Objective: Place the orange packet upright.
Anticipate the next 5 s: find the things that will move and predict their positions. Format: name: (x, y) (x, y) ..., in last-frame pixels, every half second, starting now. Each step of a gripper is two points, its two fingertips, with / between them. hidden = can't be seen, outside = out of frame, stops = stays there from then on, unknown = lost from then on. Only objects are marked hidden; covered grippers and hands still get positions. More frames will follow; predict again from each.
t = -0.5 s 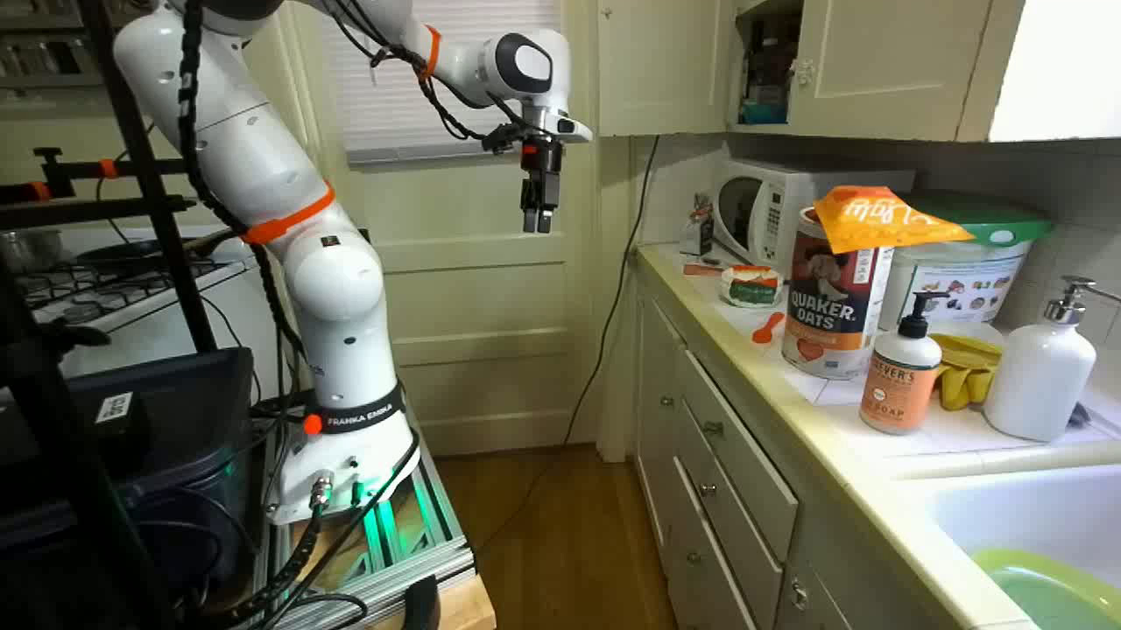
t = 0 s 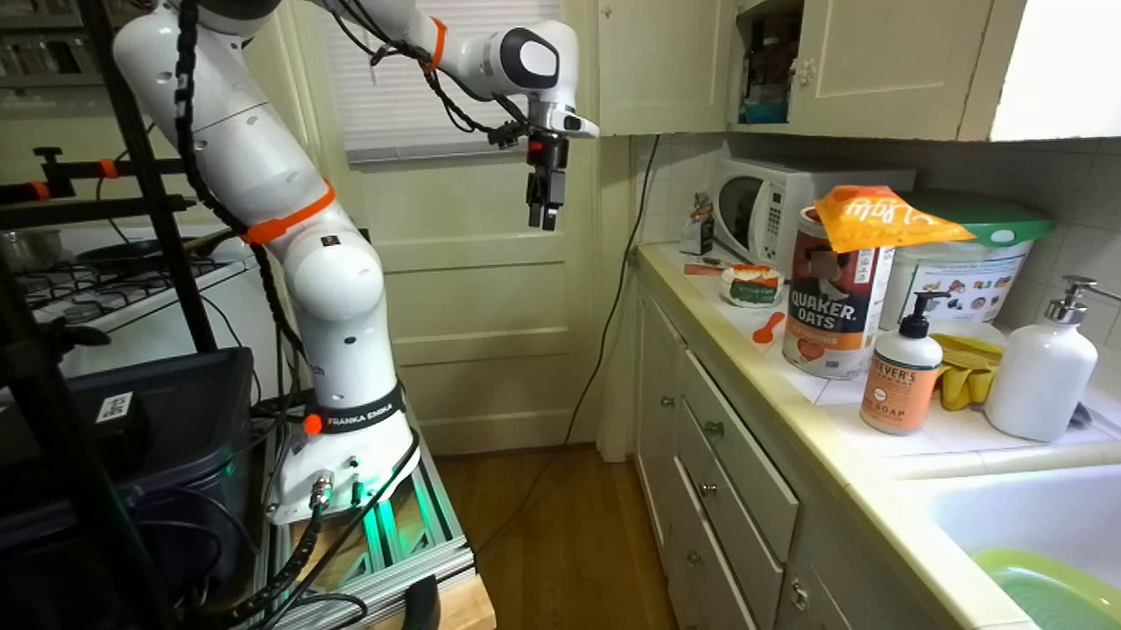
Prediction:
orange packet: (881, 219) (881, 219) (881, 219) (881, 219) (881, 219) (881, 219) (881, 219) (882, 214) (893, 182) (893, 146) (886, 126)
gripper: (549, 231)/(535, 228) (609, 214)/(598, 196) (660, 200)/(653, 168) (689, 198)/(681, 165) (752, 226)/(756, 177) (797, 259)/(813, 205) (820, 273)/(843, 225) (852, 242)/(861, 225) (881, 172)/(882, 171) (873, 98)/(873, 96) (861, 85)/(861, 84)

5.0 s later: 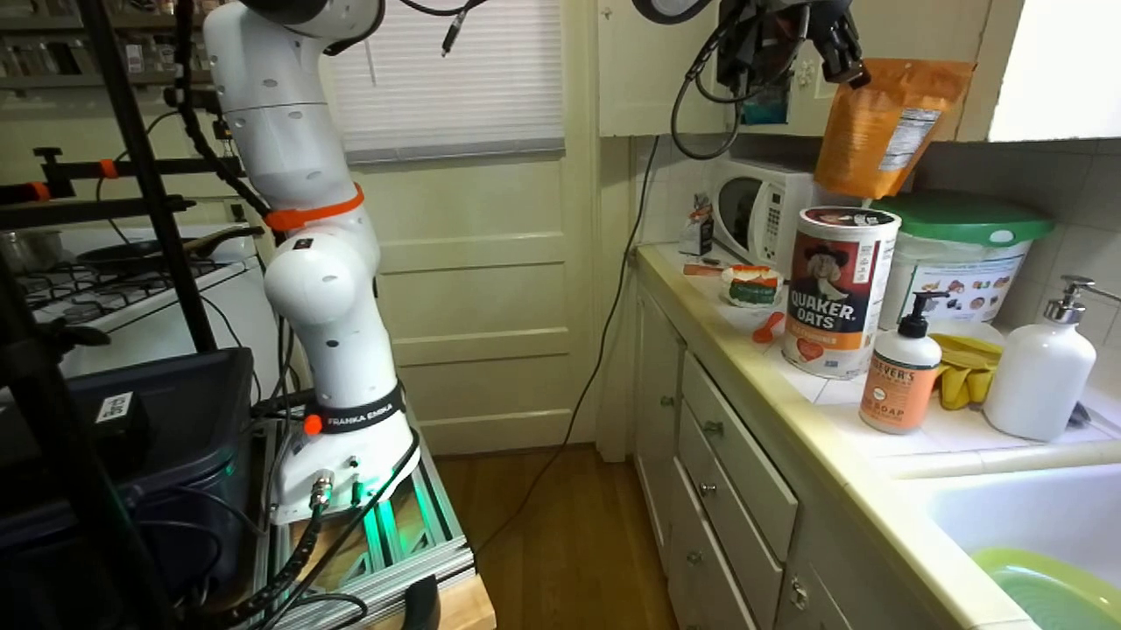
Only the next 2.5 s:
orange packet: (886, 126) (886, 135) (885, 143) stops
gripper: (861, 85)/(861, 84) (864, 101)/(864, 100) (855, 112)/(855, 112) (851, 119)/(848, 108) (845, 45)/(830, 15) (789, 23)/(770, 22)

